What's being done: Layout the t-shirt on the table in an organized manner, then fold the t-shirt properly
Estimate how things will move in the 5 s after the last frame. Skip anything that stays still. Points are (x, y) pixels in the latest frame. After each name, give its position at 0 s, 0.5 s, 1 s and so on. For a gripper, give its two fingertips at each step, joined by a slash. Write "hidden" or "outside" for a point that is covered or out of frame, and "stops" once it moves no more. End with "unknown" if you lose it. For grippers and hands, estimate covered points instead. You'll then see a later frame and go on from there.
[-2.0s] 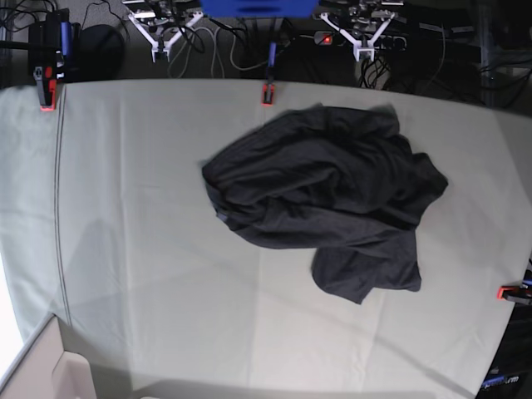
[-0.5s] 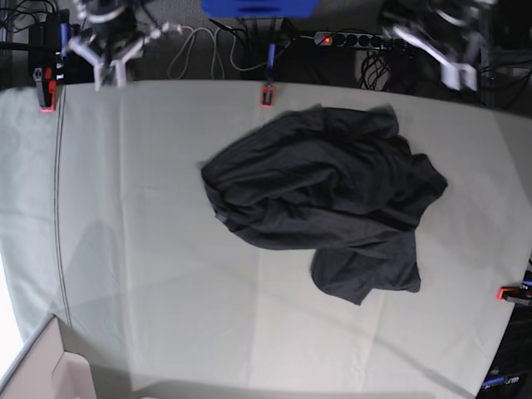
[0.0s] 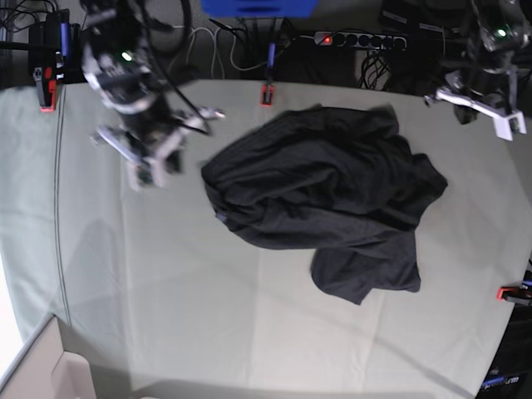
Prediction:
dark grey t-shirt: (332, 193) (332, 193) (332, 193) (333, 194) (327, 206) (308, 231) (298, 237) (301, 221) (303, 219) (303, 219) (309, 220)
robot's left gripper: (462, 118)/(462, 118) (480, 143)/(455, 156) (459, 168)/(436, 183) (423, 177)/(421, 178) (416, 327)/(413, 328) outside outside (309, 385)/(274, 386) (428, 260)/(401, 269) (408, 255)/(407, 255) (461, 250)/(460, 250)
robot's right gripper: (175, 165)/(174, 165) (266, 193)/(244, 202) (245, 206)/(224, 213) (228, 196)/(208, 204) (187, 200)/(167, 206) (99, 188)/(80, 188) (99, 179)/(79, 178) (108, 178)/(88, 177) (107, 181)/(87, 180) (107, 182)/(87, 181) (159, 178)/(134, 180)

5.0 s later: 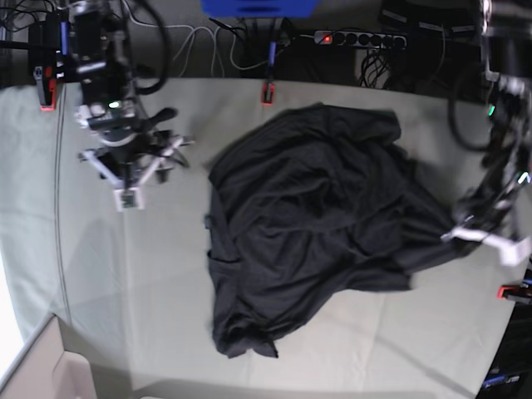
dark grey t-shirt: (309, 220) (319, 219) (329, 218) (326, 219) (300, 224) (283, 226) (284, 222) (284, 222) (284, 222) (284, 222) (279, 225)
robot's left gripper: (461, 250)/(460, 250) (511, 168)/(510, 169) (511, 172)/(510, 172) (511, 174)/(510, 175) (506, 174)/(505, 174) (492, 163)/(491, 164) (505, 176)/(492, 190) (450, 235)/(435, 248) (439, 239)/(422, 250) (449, 229)/(433, 241) (450, 244)/(449, 245)
robot's right gripper: (159, 178)/(134, 180) (211, 177)/(182, 182) (220, 184)/(190, 188) (212, 186)/(209, 186) (102, 211)/(100, 211) (75, 206)/(74, 205) (82, 198)/(60, 197) (91, 191)/(68, 190) (92, 185)/(69, 183) stops

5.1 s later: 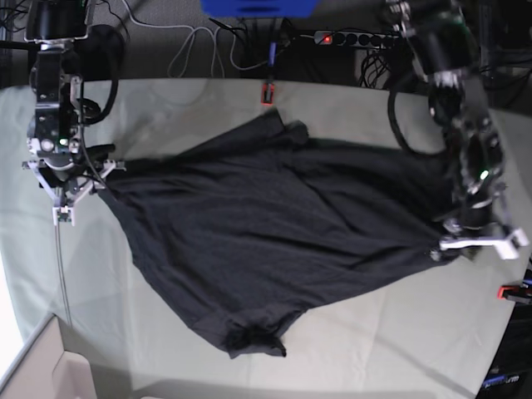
dark grey t-shirt: (278, 225) (309, 220) (322, 210) (322, 210) (322, 210) (323, 214) (321, 228) (315, 241) stops
robot's left gripper: (468, 253)/(467, 254) outside (495, 90)/(493, 95) outside/(530, 208) (478, 260)/(461, 275) (450, 246)/(440, 253) (476, 365)/(473, 367) (461, 363)/(441, 374) (478, 315)/(447, 329) (530, 213)/(505, 233) outside/(507, 196)
robot's right gripper: (91, 187)/(68, 185) (93, 185)/(70, 184) (97, 184)/(74, 182) (96, 182)/(74, 181) (94, 182)/(72, 180) (94, 183)/(71, 181) (94, 184)/(71, 183) (94, 177)/(72, 176) (143, 169)/(109, 173) (239, 138)/(204, 147) (241, 145)/(207, 153)

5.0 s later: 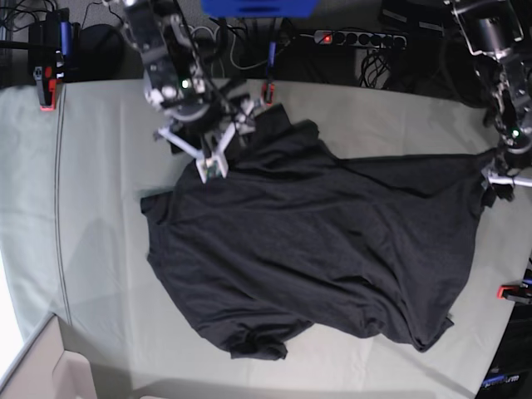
dark grey t-shirt: (313, 239) (313, 236) (309, 230) (301, 228) (298, 226) (306, 225) (311, 227) (287, 293) (250, 362) (218, 385) (252, 325)
robot's left gripper: outside/(509, 198) (523, 162)/(497, 181) (496, 147)/(469, 164) (490, 151)/(463, 168) (487, 154)/(461, 173) (500, 161)/(499, 162) (521, 183)/(520, 183) (481, 375)/(480, 376) outside outside (459, 332)/(458, 333)
robot's right gripper: (241, 142)/(207, 151) (197, 144)/(196, 144) (137, 136)/(136, 136) (101, 134)/(100, 134) (93, 134)/(92, 134) (93, 134)/(92, 134) (136, 135)/(135, 135) (104, 326)/(103, 326) outside outside (67, 295)/(66, 295)

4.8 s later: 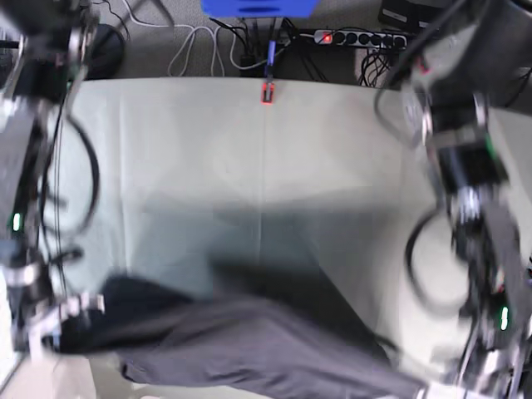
dark grey t-shirt: (245, 341) (266, 295) (278, 263) (280, 247) (279, 244) (279, 244) (279, 243) (278, 241) (278, 240) (276, 235) (277, 233)
robot's left gripper: outside (466, 231)/(465, 231) (478, 173)/(477, 174) (505, 179)/(504, 179) (465, 148)/(464, 149) (476, 141)/(456, 153) (488, 148)/(463, 162) (489, 152)/(464, 167) (490, 153)/(464, 168) (497, 166)/(471, 182) (501, 163)/(476, 178)
robot's right gripper: (50, 347)/(48, 347) (105, 205)/(103, 205) (104, 178)/(103, 178) (101, 164)/(100, 165) (112, 162)/(98, 165) (127, 130)/(96, 136) (163, 137)/(132, 142) (167, 133)/(144, 136) (140, 118)/(139, 118) (177, 74)/(175, 75) (188, 65)/(166, 75)

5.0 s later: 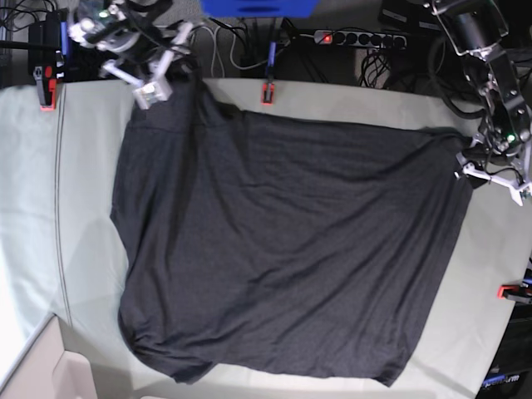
dark grey t-shirt: (277, 233) (277, 233) (277, 232) (277, 232) (277, 230) (278, 226) (278, 221) (274, 234) (273, 248) (271, 259) (270, 263)
robot's left gripper: (501, 163)/(476, 178) (492, 138)/(467, 152) (489, 148)/(467, 162) (480, 153)/(478, 154) (480, 146)/(478, 147) (492, 145)/(490, 146) (503, 157)/(501, 158) (510, 194)/(509, 195) (493, 216)/(492, 218) (490, 243)/(489, 245) (474, 258)/(472, 259)
robot's right gripper: (188, 65)/(166, 75) (132, 90)/(105, 94) (148, 98)/(120, 101) (146, 107)/(122, 109) (103, 99)/(102, 99) (99, 104)/(99, 104) (88, 116)/(87, 116) (78, 150)/(77, 151) (98, 191)/(97, 191) (96, 221)/(95, 221) (109, 236)/(108, 236)

